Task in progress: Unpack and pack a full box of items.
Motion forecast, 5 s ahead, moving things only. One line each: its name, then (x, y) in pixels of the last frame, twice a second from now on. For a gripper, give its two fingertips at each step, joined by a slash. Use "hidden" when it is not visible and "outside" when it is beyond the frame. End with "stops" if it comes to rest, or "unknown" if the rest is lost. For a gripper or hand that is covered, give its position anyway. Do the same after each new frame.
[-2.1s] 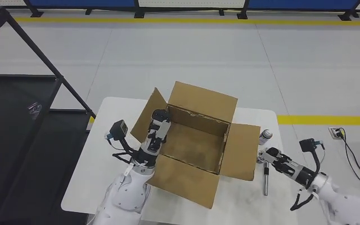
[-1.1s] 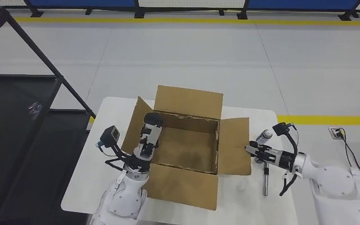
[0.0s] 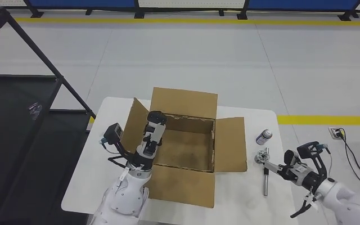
metal rod with black band: (266, 172) (266, 172) (266, 172) (266, 172) (266, 172) (267, 172) (268, 172) (281, 151) (241, 126) (186, 135) (180, 143)
robot's left gripper: (157, 112)/(162, 126) (158, 112)/(162, 126) (156, 113)/(161, 125) (156, 113)/(161, 125) (156, 113)/(161, 125) (156, 113)/(161, 125) (156, 113)/(161, 125) (156, 113)/(161, 125) (119, 114)/(122, 130) (74, 133)/(70, 154) (86, 129)/(82, 150)
robot's right gripper: (263, 164)/(287, 154) (257, 169)/(283, 156) (253, 178)/(283, 170) (262, 171)/(280, 171) (261, 171)/(274, 171) (260, 170)/(270, 170) (265, 171)/(268, 171) (280, 149)/(281, 149) (240, 127)/(242, 126) (183, 133)/(184, 131) (173, 149)/(174, 147)

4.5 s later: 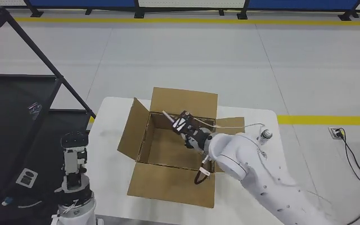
metal rod with black band: (186, 135) (180, 143) (175, 150) hidden (178, 150) stops
round silver metal part: (259, 157) (259, 157) (259, 157) (259, 157) (259, 157) hidden (259, 157) (259, 157) (260, 154) (264, 134) (196, 140)
robot's left gripper: (74, 133)/(70, 154) (86, 129)/(82, 150) (90, 129)/(87, 149) (94, 127)/(92, 146) (96, 123)/(95, 140) (111, 119)/(112, 135) (122, 115)/(127, 131) (122, 117)/(128, 134) (120, 118)/(125, 134) (119, 117)/(124, 135) (98, 130)/(99, 151)
robot's right gripper: (183, 133)/(184, 131) (173, 149)/(174, 147) (174, 151)/(175, 149) (172, 151)/(177, 143) (182, 153)/(189, 142) (231, 151)/(262, 132) (251, 164)/(280, 155) (248, 161)/(275, 155) (255, 155)/(265, 153) (257, 133)/(271, 129) (190, 144)/(200, 135)

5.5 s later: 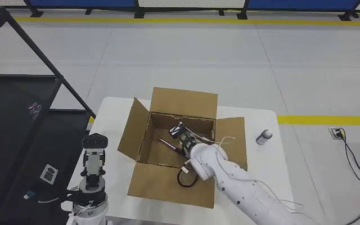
small spray can: (264, 137) (264, 137) (264, 137) (264, 137) (264, 137) (264, 137) (266, 120) (214, 131) hidden hidden hidden
robot's left gripper: (95, 134)/(94, 156) (99, 132)/(99, 153) (100, 130)/(100, 150) (104, 125)/(105, 146) (108, 123)/(110, 141) (111, 121)/(115, 139) (106, 122)/(110, 139) (89, 127)/(90, 141) (81, 131)/(79, 146) (84, 132)/(81, 145) (103, 125)/(103, 135)
robot's right gripper: (181, 145)/(190, 139) (180, 148)/(197, 137) (184, 143)/(209, 127) (245, 127)/(283, 120) (253, 132)/(284, 133) (258, 134)/(272, 135) (264, 117)/(272, 117) (207, 132)/(214, 126) (176, 136)/(183, 132) (173, 136)/(180, 132) (172, 138)/(179, 135)

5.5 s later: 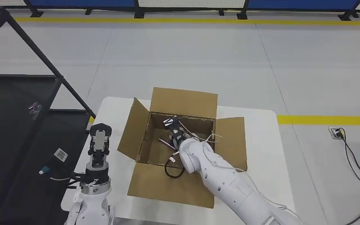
robot's left gripper: (100, 125)/(100, 132) (97, 125)/(98, 131) (104, 134)/(107, 132) (129, 131)/(136, 130) (153, 132)/(165, 130) (158, 134)/(173, 132) (157, 135)/(172, 132) (155, 135)/(171, 129) (156, 134)/(171, 129) (133, 140)/(140, 139) (119, 173)/(113, 170)
robot's right gripper: (171, 136)/(178, 132) (157, 135)/(184, 122) (148, 141)/(178, 123) (163, 134)/(193, 119) (231, 131)/(256, 128) (223, 148)/(236, 136) (193, 150)/(202, 132) (176, 156)/(191, 136) (174, 157)/(190, 137) (176, 153)/(191, 133) (192, 116)/(207, 111)

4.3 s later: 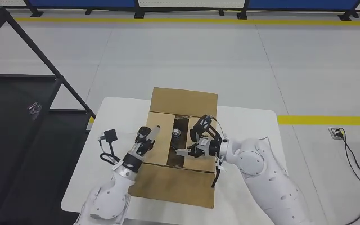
robot's left gripper: (147, 129)/(158, 127) (121, 160)/(120, 158) (131, 185)/(124, 181) (145, 188)/(137, 185) (150, 174)/(141, 177) (150, 154)/(142, 154) (157, 141)/(157, 136) (167, 136)/(174, 130) (170, 134)/(182, 129) (159, 127)/(170, 123) (120, 133)/(127, 127)
robot's right gripper: (176, 153)/(191, 133) (183, 130)/(198, 118) (206, 104)/(221, 108) (210, 102)/(224, 110) (209, 100)/(217, 107) (212, 102)/(214, 103) (213, 114)/(212, 108) (199, 123)/(204, 124) (193, 129)/(201, 130) (195, 136)/(202, 137) (195, 136)/(201, 138)

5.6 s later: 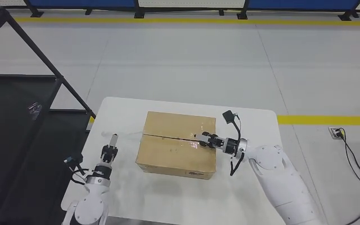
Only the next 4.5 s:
clear tape strip: (123, 135) (123, 135) (120, 133) (110, 128) (96, 124) (92, 124) (97, 119) (121, 114) (154, 113) (174, 116)
robot's left gripper: (110, 148)/(116, 135) (123, 147)/(120, 131) (128, 137)/(119, 120) (118, 127)/(106, 113) (110, 123)/(99, 113) (104, 123)/(94, 114) (108, 118)/(98, 112) (126, 112)/(119, 108) (153, 112)/(151, 109) (175, 117)/(178, 112)
robot's right gripper: (195, 136)/(201, 138) (195, 136)/(201, 138) (195, 136)/(201, 138) (195, 136)/(201, 138) (196, 137)/(202, 140) (196, 137)/(201, 141) (197, 138)/(201, 142) (206, 139)/(207, 139) (216, 142)/(214, 141) (229, 149)/(225, 146)

